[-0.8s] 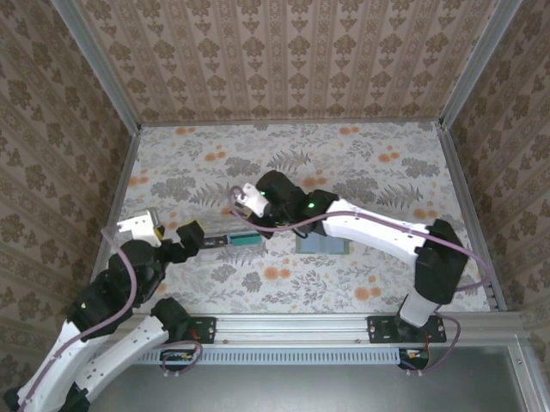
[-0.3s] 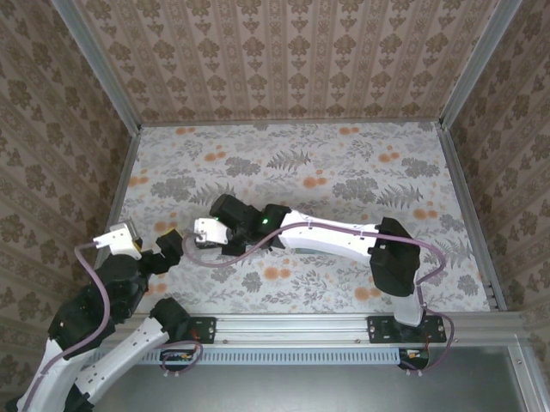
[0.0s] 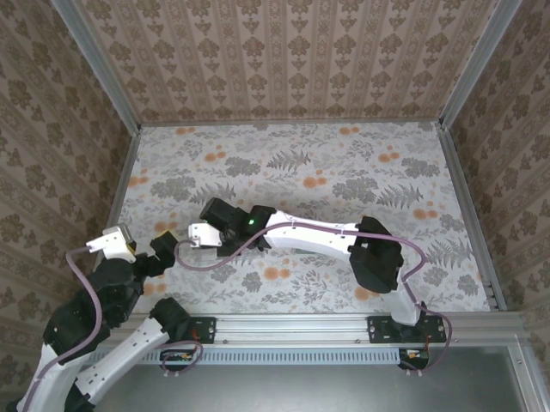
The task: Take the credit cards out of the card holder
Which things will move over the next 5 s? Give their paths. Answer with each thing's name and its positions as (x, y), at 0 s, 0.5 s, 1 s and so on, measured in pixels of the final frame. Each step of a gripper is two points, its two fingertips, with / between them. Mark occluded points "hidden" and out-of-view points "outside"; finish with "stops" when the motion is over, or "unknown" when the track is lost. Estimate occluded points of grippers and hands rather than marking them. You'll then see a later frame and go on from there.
robot's left gripper: (135, 242)/(167, 232) (130, 245)/(163, 234) (128, 248)/(161, 237) (129, 248)/(162, 237) (129, 248)/(162, 237) (129, 247)/(162, 236) (143, 244)/(176, 235) (175, 227)/(208, 220) (151, 222)/(183, 210) (147, 211)/(177, 203) (157, 200)/(187, 196)
robot's right gripper: (217, 240)/(217, 240) (213, 239)/(213, 239) (214, 246)/(214, 239) (214, 243)/(214, 234) (214, 242)/(214, 233) (212, 236)/(213, 226) (238, 216)/(244, 205) (321, 196)/(340, 188) (354, 195)/(388, 193) (383, 184)/(416, 190) (375, 189)/(406, 192)

